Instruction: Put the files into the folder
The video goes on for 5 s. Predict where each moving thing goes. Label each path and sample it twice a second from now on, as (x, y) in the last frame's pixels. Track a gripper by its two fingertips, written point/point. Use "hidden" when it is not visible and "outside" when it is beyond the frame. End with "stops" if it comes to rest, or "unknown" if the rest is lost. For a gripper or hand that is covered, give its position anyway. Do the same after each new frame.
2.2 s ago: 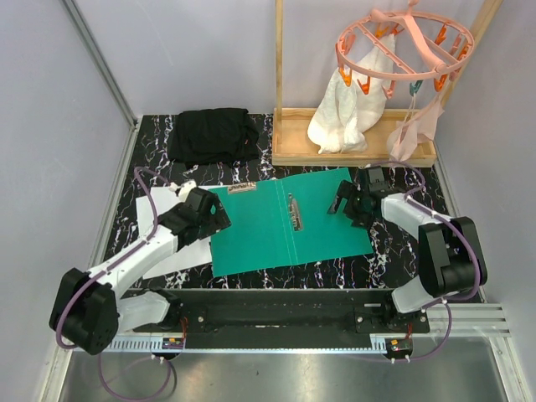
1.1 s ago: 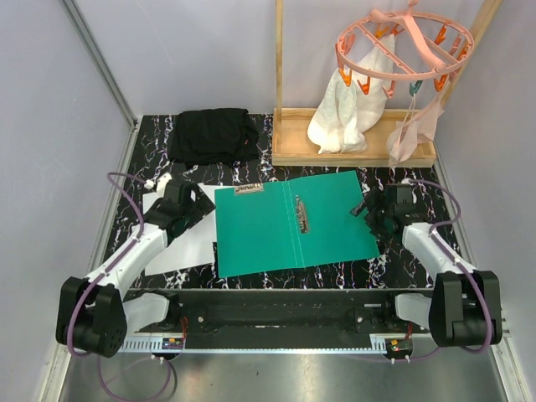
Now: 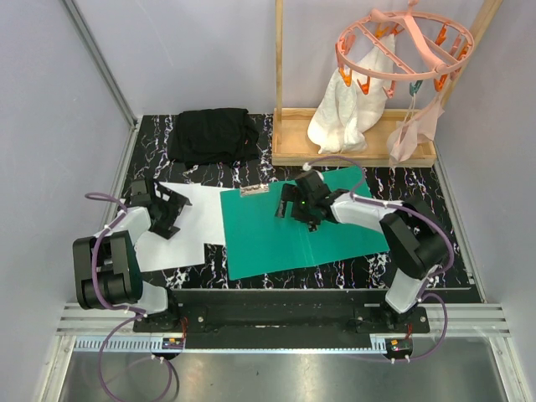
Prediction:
green folder: (302, 222) (324, 225) stops
robot's left gripper: (177, 229)/(189, 205) (175, 232)/(192, 211) (182, 213)/(202, 195) (181, 231)/(200, 211) (181, 246)/(197, 223) (181, 247)/(196, 224) (180, 247)/(196, 224) (180, 247)/(196, 224) (180, 247)/(196, 224) (180, 248)/(196, 226) (172, 225)/(191, 206)
robot's right gripper: (278, 215)/(302, 220) (298, 220)/(322, 225) (233, 199)/(256, 200) (221, 202)/(239, 191) (215, 211)/(229, 197) (209, 219)/(224, 207) (215, 206)/(230, 212) (213, 207)/(225, 218) (204, 195)/(214, 207) (208, 204)/(216, 209) (219, 207)/(219, 207)

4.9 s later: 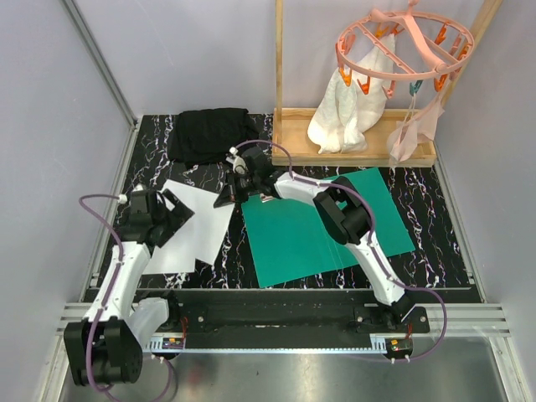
white paper sheet: (188, 220) (265, 176) (361, 205) (366, 208) (365, 209) (364, 209) (360, 209) stops
robot's left gripper: (173, 232)/(192, 212) (212, 213)/(236, 204) (296, 219)/(320, 217) (297, 227)/(321, 223) (296, 224)/(320, 220) (295, 225)/(319, 221) (294, 225)/(318, 221) (293, 222)/(316, 218) stops
robot's right gripper: (216, 207)/(216, 207) (294, 173)/(294, 173) (389, 210)/(389, 210) (389, 218)/(389, 218) (393, 214)/(393, 214) (393, 211)/(393, 211) (385, 207)/(385, 207) (387, 213)/(387, 213) (386, 213)/(386, 213) (382, 213)/(387, 214) (378, 212)/(392, 215)

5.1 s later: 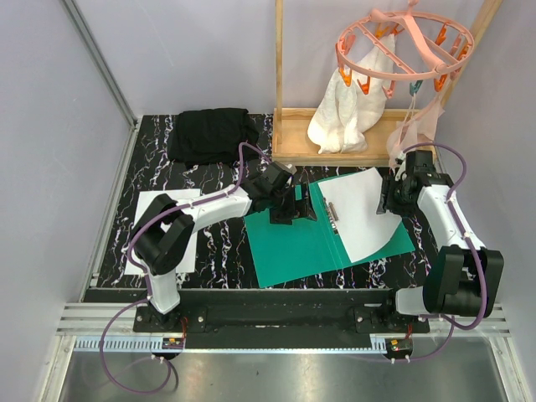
robot's left gripper: (292, 222)/(315, 218) (292, 222)/(316, 218) (290, 211)/(313, 209) (274, 216)/(297, 215) (276, 215)/(299, 214) (276, 215)/(299, 215) (275, 214)/(298, 215) (274, 214)/(298, 214) (279, 219)/(302, 217) (283, 225)/(305, 220) (285, 226)/(307, 220)
robot's right gripper: (377, 212)/(393, 215) (377, 216)/(398, 220) (365, 185)/(395, 187) (317, 197)/(329, 194) (317, 197)/(327, 194) (317, 199)/(326, 196) (318, 198)/(326, 196) (321, 198)/(324, 197) (324, 195)/(325, 195) (331, 200)/(331, 199) (326, 221)/(346, 220)

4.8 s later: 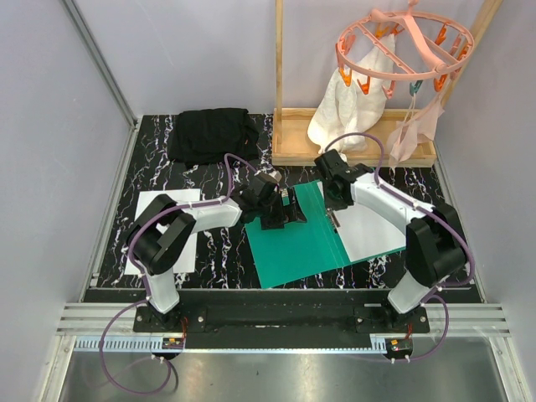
green folder: (324, 224) (325, 234) (325, 234) (325, 234) (325, 233) (324, 233) (318, 229) (312, 225) stops
white paper sheet: (365, 214) (367, 227) (367, 227) (367, 227) (367, 227) (366, 226) (358, 216) (349, 206) stops
robot's left gripper: (283, 226)/(305, 220) (291, 219)/(313, 214) (294, 219)/(315, 214) (296, 222)/(317, 218) (296, 223)/(317, 219) (303, 219)/(322, 215) (303, 215)/(319, 211) (300, 213)/(310, 211) (297, 221)/(301, 221) (291, 220)/(295, 219) (291, 220)/(295, 220)
robot's right gripper: (334, 209)/(335, 209) (326, 210)/(351, 214) (327, 222)/(337, 228) (323, 224)/(329, 229) (327, 224)/(331, 228) (328, 227)/(328, 227) (320, 218)/(320, 218) (317, 214)/(317, 214) (323, 221)/(323, 221) (330, 228)/(330, 228) (333, 231)/(333, 231)

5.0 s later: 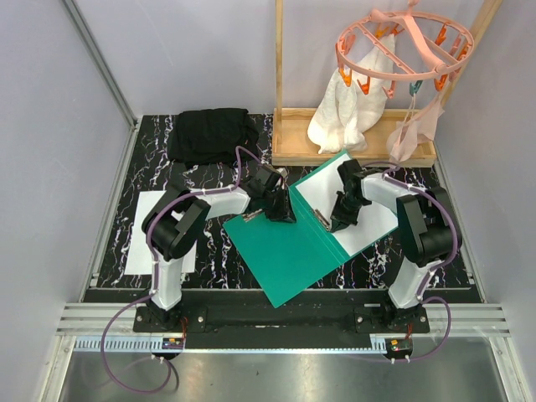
green folder: (313, 224) (313, 224) (313, 224) (313, 224) (307, 224) (307, 198) (325, 202) stops
white paper sheet: (348, 204) (348, 203) (348, 203) (348, 203) (343, 203) (323, 163) (327, 162) stops
robot's left gripper: (291, 220)/(295, 220) (283, 217)/(299, 216) (248, 186)/(272, 185) (241, 201)/(263, 208) (247, 203)/(259, 209) (250, 212)/(257, 212) (276, 233)/(284, 231) (268, 233)/(278, 230) (267, 245)/(272, 244) (272, 256)/(276, 255) (276, 257)/(280, 256)
robot's right gripper: (333, 231)/(333, 231) (334, 220)/(337, 221) (278, 204)/(298, 207) (305, 208)/(327, 214) (339, 204)/(362, 215) (347, 199)/(369, 211) (301, 224)/(321, 230) (290, 249)/(296, 252) (283, 243)/(287, 246) (281, 245)/(283, 246) (279, 246)/(280, 246)

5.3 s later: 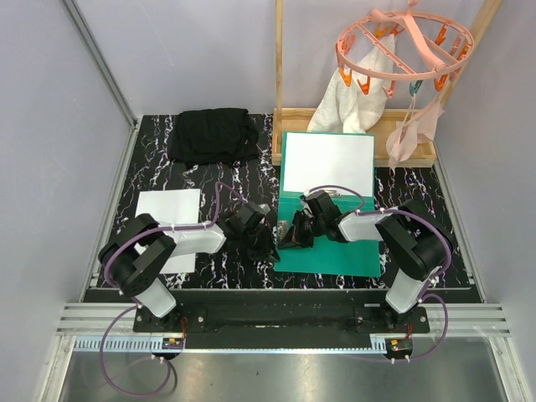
green folder: (327, 203) (327, 203) (328, 203) (329, 203) (330, 203) (338, 208) (344, 214) stops
white paper sheet: (328, 163) (328, 163) (328, 163) (329, 164) (331, 165) (343, 170) (354, 178) stops
robot's left gripper: (279, 259)/(279, 259) (284, 259)/(284, 259) (283, 259)/(283, 259) (281, 260)/(281, 260) (280, 260)/(280, 260) (281, 259)/(281, 259) (279, 259)/(279, 259) (263, 255)/(270, 254) (242, 246)/(257, 243) (184, 240)/(204, 223) (154, 239)/(163, 214)
robot's right gripper: (280, 246)/(280, 246) (282, 247)/(282, 247) (282, 248)/(282, 248) (281, 246)/(281, 246) (284, 247)/(284, 247) (288, 244)/(288, 244) (298, 246)/(298, 246) (277, 236)/(293, 240) (271, 201)/(290, 206) (257, 192)/(280, 190) (203, 204)/(223, 193)

